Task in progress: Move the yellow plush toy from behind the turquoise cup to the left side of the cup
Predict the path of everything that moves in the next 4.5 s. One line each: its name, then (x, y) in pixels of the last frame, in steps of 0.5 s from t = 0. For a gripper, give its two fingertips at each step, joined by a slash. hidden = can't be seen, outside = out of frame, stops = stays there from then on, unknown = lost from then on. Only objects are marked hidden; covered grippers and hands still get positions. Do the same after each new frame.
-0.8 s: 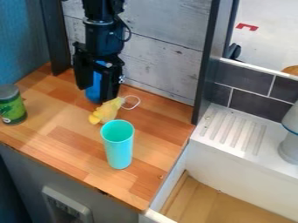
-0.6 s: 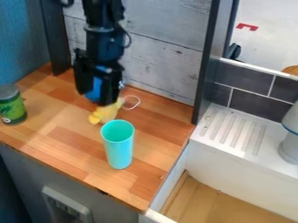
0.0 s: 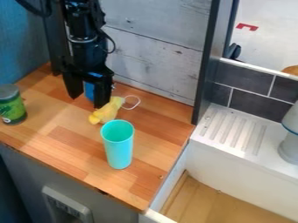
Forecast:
yellow plush toy: (107, 111) (107, 111) (105, 110) (103, 109) (106, 104) (66, 129) (48, 130) (44, 127) (49, 130) (48, 129)
black robot gripper: (75, 97)/(100, 108) (88, 107)/(112, 114) (88, 112)/(109, 118) (89, 117)/(104, 123) (91, 115)/(103, 119) (52, 141)/(65, 146) (33, 140)/(46, 145) (29, 136)/(42, 141) (32, 112)/(55, 119) (49, 93)/(72, 102)

